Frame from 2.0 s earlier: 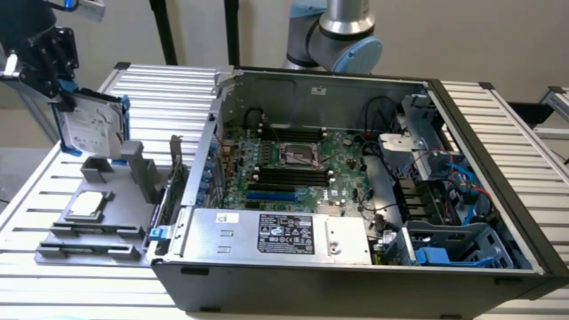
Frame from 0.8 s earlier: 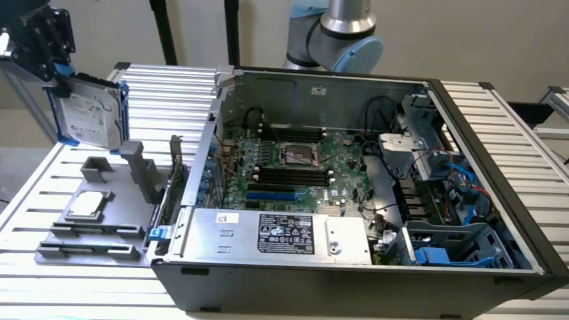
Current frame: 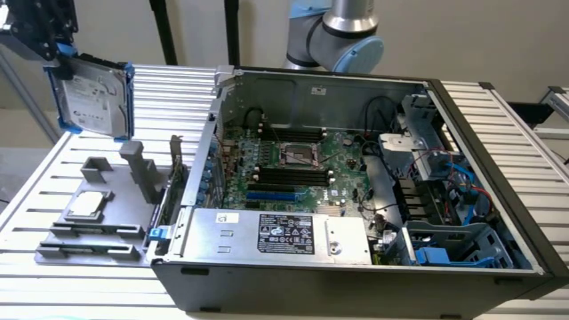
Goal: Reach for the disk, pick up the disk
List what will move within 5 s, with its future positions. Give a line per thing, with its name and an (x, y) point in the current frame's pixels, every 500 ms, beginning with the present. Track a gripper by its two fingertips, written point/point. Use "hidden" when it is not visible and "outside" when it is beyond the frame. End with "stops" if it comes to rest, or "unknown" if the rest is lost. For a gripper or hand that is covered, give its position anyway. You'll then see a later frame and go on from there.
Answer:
hard disk in blue caddy: (94, 96) (101, 85) (108, 77) (117, 69) (127, 60) (138, 50) (151, 40) (164, 33) (178, 31) (190, 32) (204, 34)
gripper: (78, 72)/(72, 82) (84, 60)/(77, 70) (93, 51)/(86, 61) (103, 42)/(97, 52) (114, 32)/(108, 42) (125, 21)/(120, 31) (138, 9)/(133, 20) outside/(149, 8) outside/(165, 5) outside/(179, 8) outside/(194, 10)

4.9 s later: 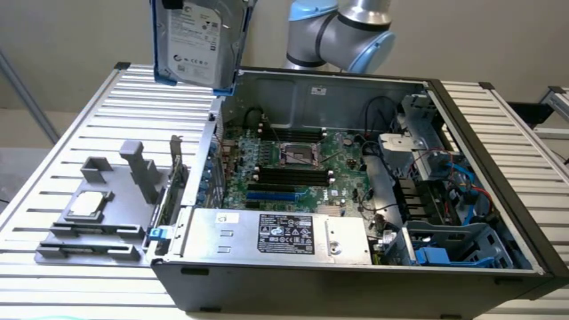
hard disk in blue caddy: (202, 34) (215, 36) (229, 38) (243, 41) (256, 44) (268, 47) (279, 51) (292, 55) (306, 60) (321, 64) (339, 68)
gripper: outside/(191, 10) (207, 2)/(205, 13) (221, 4)/(220, 15) (235, 7)/(234, 18) (248, 10)/(248, 21) (260, 14)/(260, 26) (272, 19)/(273, 32) (285, 24)/(287, 37) (299, 30)/(302, 43) (315, 35)/(319, 49) (333, 40)/(338, 54)

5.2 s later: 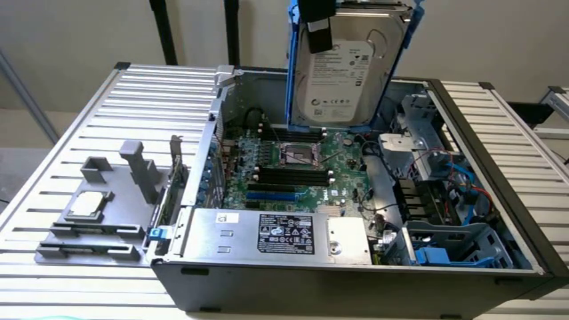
hard disk in blue caddy: (346, 70) (369, 75) (392, 81) (415, 86) (434, 94) (454, 104) (473, 115) (491, 127) (505, 137) (516, 146) (525, 154)
gripper: (342, 42)/(347, 56) (366, 46)/(372, 61) (390, 52)/(397, 67) (414, 58)/(423, 74) (434, 66)/(444, 82) (453, 75)/(464, 92) (475, 84)/(487, 103) (498, 95)/(512, 114) (523, 105)/(540, 126) (537, 114)/(554, 135) (539, 122)/(556, 143)

